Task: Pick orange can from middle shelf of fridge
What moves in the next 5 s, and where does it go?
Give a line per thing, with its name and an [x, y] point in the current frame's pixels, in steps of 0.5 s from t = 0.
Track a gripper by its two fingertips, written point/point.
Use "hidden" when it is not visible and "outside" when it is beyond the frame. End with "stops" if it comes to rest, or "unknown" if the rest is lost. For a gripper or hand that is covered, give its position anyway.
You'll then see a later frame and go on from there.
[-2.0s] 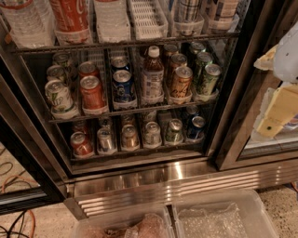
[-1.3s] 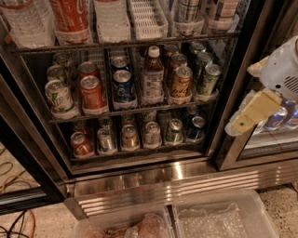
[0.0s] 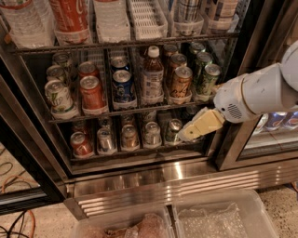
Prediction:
robot gripper: [180, 136]/[213, 89] [173, 136]/[210, 92] [167, 135]/[206, 95] [162, 135]/[207, 100] [159, 133]/[206, 106] [157, 122]/[210, 96] [156, 119]/[210, 95] [155, 112]/[209, 91] [154, 106]/[208, 88] [155, 100]/[205, 85] [158, 98]/[202, 86]

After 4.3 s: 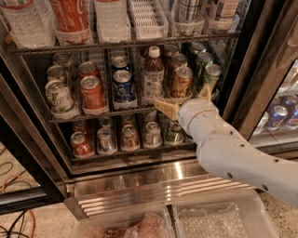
orange can: [181, 83] [181, 83] [181, 83] [181, 83] [181, 83] [181, 83] [181, 83] [181, 83] [180, 83] [185, 79] [197, 69]
robot gripper: [154, 101]/[207, 85] [157, 99]/[203, 86] [160, 97]/[199, 86] [162, 94]/[197, 86] [163, 90]/[198, 82] [163, 88]/[196, 82] [163, 86]/[194, 80] [166, 82]/[193, 78] [168, 81]/[193, 78] [172, 76]/[200, 73] [183, 66]/[215, 62]

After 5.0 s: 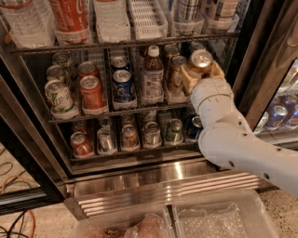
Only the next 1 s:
orange can: [197, 69] [195, 80] [189, 95]
second orange can: [177, 74] [179, 79] [182, 83]
third orange can: [170, 60] [172, 65] [174, 71]
robot gripper: [183, 66]/[215, 62] [178, 79]/[211, 73] [172, 96]/[204, 87]

